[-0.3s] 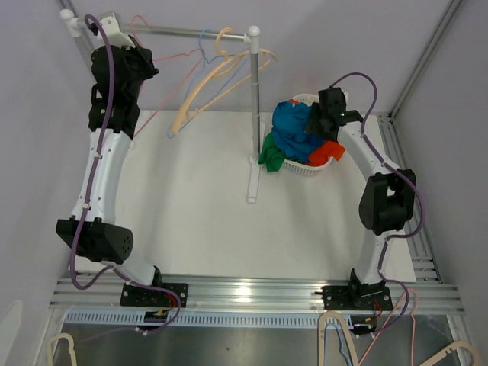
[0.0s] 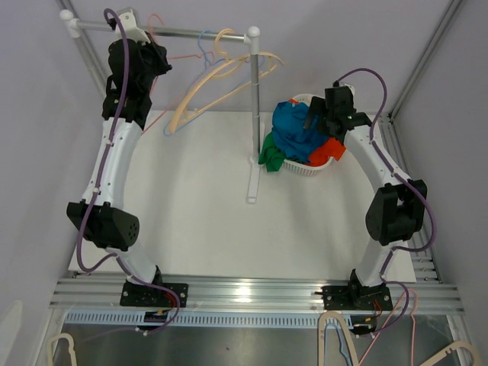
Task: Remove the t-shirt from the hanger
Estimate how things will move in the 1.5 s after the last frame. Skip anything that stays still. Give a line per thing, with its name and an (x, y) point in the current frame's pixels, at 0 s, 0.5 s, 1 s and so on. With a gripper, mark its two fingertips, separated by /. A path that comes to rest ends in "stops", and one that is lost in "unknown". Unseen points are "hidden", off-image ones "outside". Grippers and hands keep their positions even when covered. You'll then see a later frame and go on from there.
robot's left gripper: (164, 50)/(164, 50) (157, 72)/(184, 64) (120, 104)/(150, 93) (150, 181)/(175, 177)
robot's right gripper: (309, 126)/(334, 133) (313, 118)/(339, 126) (318, 127)/(345, 132) (325, 171)/(351, 170)

